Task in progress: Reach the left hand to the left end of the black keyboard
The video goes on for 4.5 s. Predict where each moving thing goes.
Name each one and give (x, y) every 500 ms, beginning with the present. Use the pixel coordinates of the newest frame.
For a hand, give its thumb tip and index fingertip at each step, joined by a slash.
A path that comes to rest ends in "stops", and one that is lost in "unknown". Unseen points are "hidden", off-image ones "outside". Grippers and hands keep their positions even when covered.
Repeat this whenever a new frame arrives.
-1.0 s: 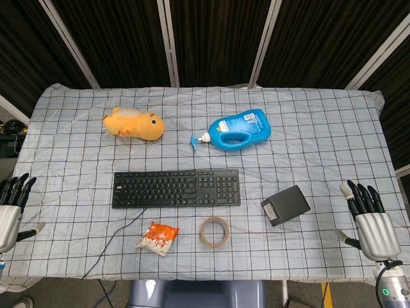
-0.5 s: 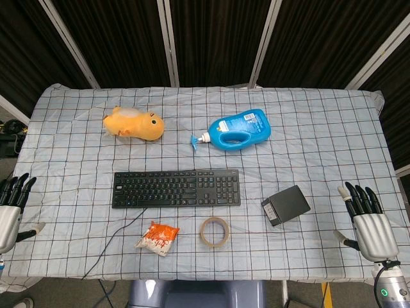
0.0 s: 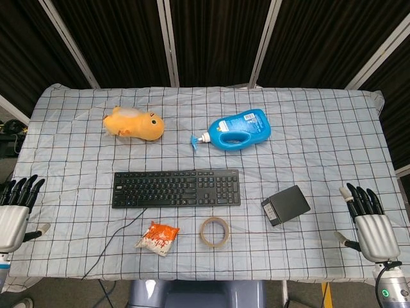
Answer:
left robot hand: (49, 225)/(44, 180) (72, 203)/(84, 172) (100, 203)/(114, 179) (125, 203)/(139, 186) (135, 203)/(147, 186) (138, 202)/(149, 187) (141, 202)/(152, 189) (142, 203)/(153, 190) (143, 202)/(156, 185) (138, 197)/(154, 171)

